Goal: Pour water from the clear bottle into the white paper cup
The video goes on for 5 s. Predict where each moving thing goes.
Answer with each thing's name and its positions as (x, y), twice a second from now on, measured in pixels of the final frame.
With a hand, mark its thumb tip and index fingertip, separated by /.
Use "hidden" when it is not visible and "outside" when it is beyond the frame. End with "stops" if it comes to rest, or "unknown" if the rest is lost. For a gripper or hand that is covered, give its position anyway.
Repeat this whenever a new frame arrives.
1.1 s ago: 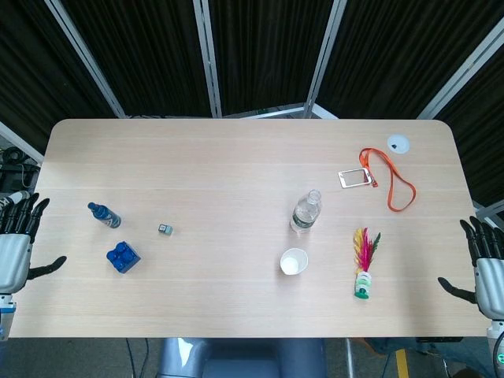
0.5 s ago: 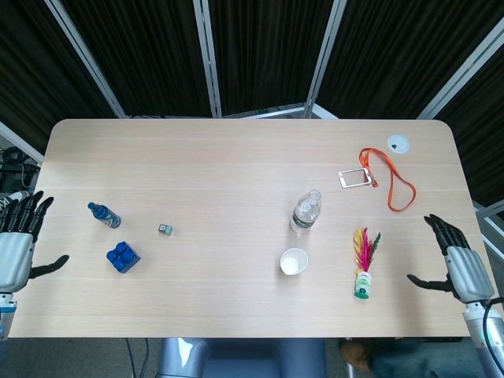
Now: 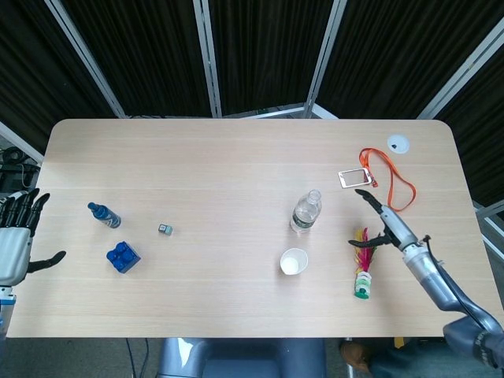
clear plastic water bottle: (306, 213) (306, 213) (305, 212) (306, 209) (310, 204) (338, 207) (351, 235) (350, 245) (352, 241) (354, 239) (356, 237)
right robot hand: (349, 242)/(355, 190) (312, 234)/(315, 185) (296, 228)/(302, 181) (289, 219)/(298, 181) (294, 208)/(299, 190) (320, 213)/(323, 197) (339, 247)/(334, 220) (344, 261)/(331, 231) (345, 259)/(332, 228) (347, 257)/(333, 225) (349, 255)/(335, 223)

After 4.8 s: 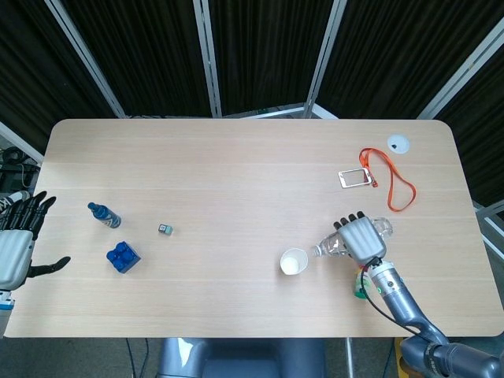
clear plastic water bottle: (356, 238) (356, 237) (355, 237) (353, 238) (343, 231) (329, 206) (326, 206) (324, 210) (326, 216) (330, 221) (333, 223)
right robot hand: (349, 255)/(335, 224) (349, 254)/(335, 223) (348, 254)/(334, 222) (347, 255)/(333, 223) (337, 245)/(331, 214) (315, 215)/(323, 190) (310, 210)/(315, 193) (307, 212)/(311, 197) (307, 222)/(315, 188) (313, 229)/(325, 183) (327, 242)/(335, 190)

